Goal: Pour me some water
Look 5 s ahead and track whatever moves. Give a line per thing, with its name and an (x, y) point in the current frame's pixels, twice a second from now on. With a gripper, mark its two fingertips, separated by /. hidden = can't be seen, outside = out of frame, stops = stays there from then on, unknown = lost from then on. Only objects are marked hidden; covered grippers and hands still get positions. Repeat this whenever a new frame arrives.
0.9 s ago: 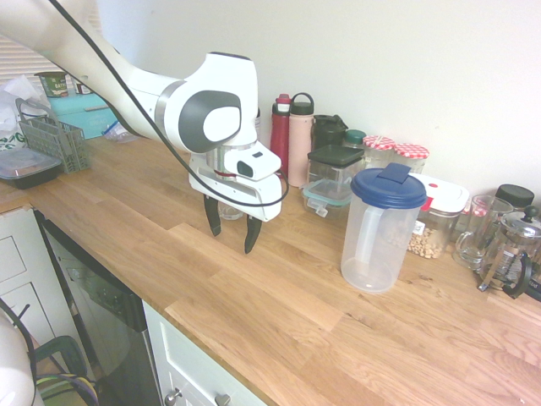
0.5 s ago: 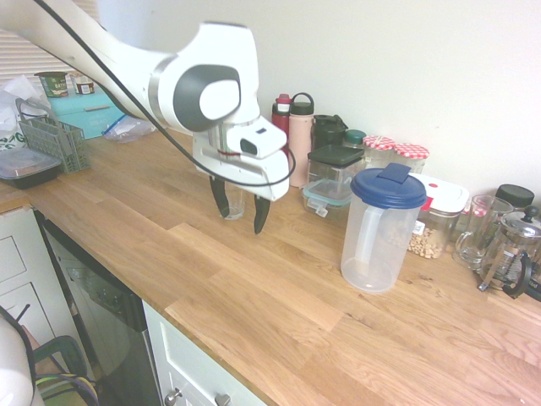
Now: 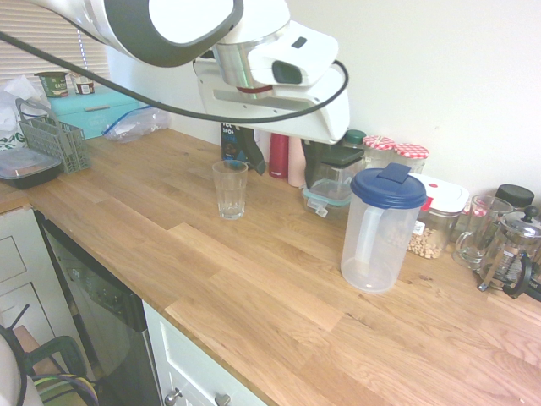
clear plastic pitcher with blue lid: (381, 228) (381, 228) (381, 228) (381, 228) (381, 228) (375, 225) (320, 190) (268, 157) (256, 158) (261, 162) (270, 168)
gripper: (308, 179)/(264, 168) (363, 221)/(313, 203) (400, 225)/(351, 210) (394, 235)/(355, 221) (379, 236)/(361, 230) (367, 230)/(363, 229) (349, 183)/(345, 182) (263, 139)/(258, 140) (252, 127)/(248, 128) (259, 127)/(256, 128) (264, 131)/(261, 133)

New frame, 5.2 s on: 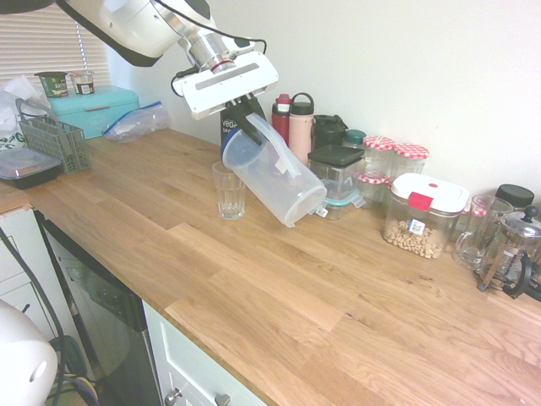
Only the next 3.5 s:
clear plastic pitcher with blue lid: (272, 171) (267, 152) (279, 142) (323, 189) (359, 222) (392, 237) (388, 243) (382, 240)
gripper: (266, 133)/(263, 134) (259, 109)/(256, 110) (282, 105)/(277, 105) (325, 167)/(320, 166) (345, 209)/(341, 207) (358, 224)/(356, 222) (353, 230)/(351, 228) (348, 226)/(346, 224)

